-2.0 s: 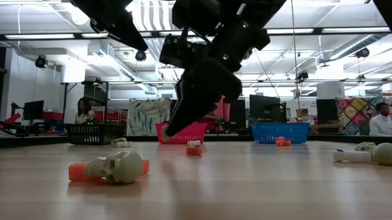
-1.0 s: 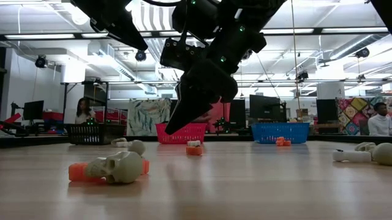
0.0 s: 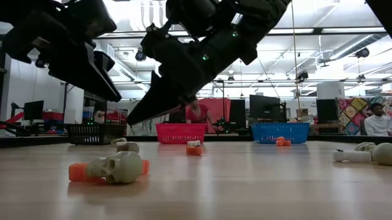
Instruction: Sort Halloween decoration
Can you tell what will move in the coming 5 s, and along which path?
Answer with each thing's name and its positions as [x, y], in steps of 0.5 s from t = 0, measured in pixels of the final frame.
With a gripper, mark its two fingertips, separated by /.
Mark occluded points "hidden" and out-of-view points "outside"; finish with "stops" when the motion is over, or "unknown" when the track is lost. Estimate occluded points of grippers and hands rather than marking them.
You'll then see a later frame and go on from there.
small beige toy skull: [127, 149] [127, 149] [127, 149] [129, 144] [140, 124] [168, 82] [186, 84] [185, 96] [186, 106] [189, 116] hidden
robot's left gripper: [118, 100]/[115, 100] [118, 99]/[114, 99] [117, 100]/[114, 100] [111, 106]/[108, 106] [104, 95]/[101, 95] [110, 69]/[109, 68] [113, 68]/[111, 67] [116, 65]/[115, 65] [116, 65]/[115, 65] [116, 66]/[115, 65] [121, 61]/[121, 60]
robot's right gripper: [131, 117]/[131, 117] [128, 115]/[135, 119] [125, 146]/[134, 147] [129, 151]/[132, 151] [140, 122]/[142, 123] [169, 84]/[171, 85] [185, 86]/[187, 87] [183, 89]/[185, 90] [187, 113]/[189, 114] [187, 115]/[191, 116] [202, 86]/[206, 89]

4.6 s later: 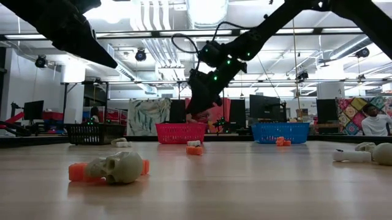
white plastic finger light: [124, 144] [124, 144] [124, 144] [124, 144] [124, 144] [124, 144] [124, 144] [124, 144] [124, 140] [121, 120] [118, 100]
robot's left gripper: [116, 66]/[115, 65] [123, 62]/[123, 61] [131, 82]/[132, 82] [129, 124]/[130, 126] [126, 128]/[126, 130] [123, 133]/[124, 137] [121, 138]/[122, 142] [121, 141]/[122, 144] [124, 147]/[125, 151] [126, 145]/[126, 145] [126, 101]/[126, 101]
robot's right gripper: [187, 112]/[192, 114] [208, 79]/[211, 83] [218, 42]/[220, 51] [218, 31]/[218, 41] [217, 42]/[217, 51] [215, 40]/[215, 50] stops

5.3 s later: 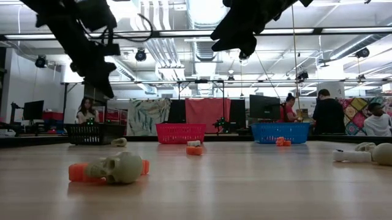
orange plastic finger light: [280, 142] [280, 142] [280, 142] [280, 142] [280, 142] [280, 142] [280, 142] [279, 142] [278, 142] [279, 142] [273, 137]
robot's left gripper: [111, 95]/[111, 96] [98, 120]/[99, 120] [98, 122]/[102, 124] [117, 109]/[121, 109] [145, 81]/[148, 79] [150, 72]/[152, 69] stops
robot's right gripper: [213, 38]/[213, 48] [213, 38]/[214, 48] [212, 39]/[214, 49] [212, 39]/[214, 49] [222, 60]/[225, 70] [256, 107]/[265, 111] [279, 116]/[290, 117] [273, 139]/[284, 138] [270, 145]/[280, 143] [275, 145]/[278, 144] [269, 137]/[270, 137]

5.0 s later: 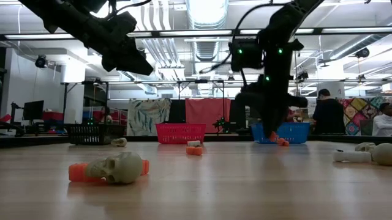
orange plastic finger light: [273, 137] [233, 101] [267, 110] hidden hidden hidden hidden hidden hidden hidden hidden
robot's left gripper: [149, 73]/[151, 71] [150, 71]/[152, 69] [150, 71]/[152, 69] [150, 71]/[152, 69] [150, 72]/[152, 70] [150, 72]/[152, 70] [150, 72]/[152, 69] [154, 65]/[155, 61] [165, 57]/[165, 52] [176, 92]/[174, 91] [188, 120]/[181, 122]
robot's right gripper: [269, 137]/[270, 137] [231, 101]/[231, 101] [261, 108]/[261, 108] [279, 125]/[279, 124] [277, 128]/[281, 127] [273, 117]/[278, 117] [254, 93]/[258, 94] [250, 87]/[251, 88] [260, 76]/[259, 78] [259, 75]/[259, 77] [256, 71]/[255, 74]

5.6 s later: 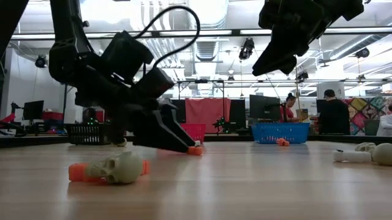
orange plastic finger light: [194, 150] [197, 150] [198, 150] [202, 141] [208, 106] [211, 103] [211, 105] [219, 103] [237, 99] hidden hidden
robot's left gripper: [192, 144]/[186, 149] [195, 151]/[190, 155] [193, 153]/[191, 154] [196, 140]/[196, 140] [202, 105]/[202, 105] [205, 102]/[205, 102] [205, 104]/[205, 104] [204, 105]/[205, 105] [198, 116]/[200, 118] stops
robot's right gripper: [254, 69]/[254, 73] [254, 69]/[254, 72] [254, 68]/[253, 72] [246, 63]/[246, 67] [231, 90]/[232, 94] [212, 103]/[214, 105] [213, 106]/[214, 107] [214, 106]/[214, 106] [240, 102]/[240, 102] [272, 110]/[272, 110] [287, 126]/[288, 126]

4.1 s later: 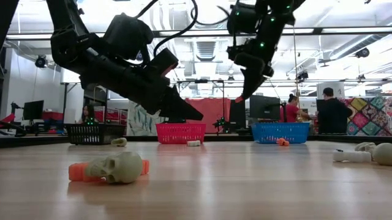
robot's left gripper: [198, 116]/[200, 117] [198, 116]/[200, 117] [198, 116]/[200, 117] [198, 116]/[200, 117] [198, 116]/[200, 117] [181, 99]/[181, 99] [134, 112]/[133, 115] [123, 124]/[121, 128] [125, 134]/[121, 139] [124, 141]/[121, 146] [125, 142]/[124, 144]
robot's right gripper: [245, 99]/[245, 99] [282, 117]/[283, 117] [284, 126]/[286, 126] [282, 126]/[283, 126] [277, 125]/[281, 125] [267, 96]/[270, 97] [250, 64]/[252, 66] [245, 52]/[246, 54] stops

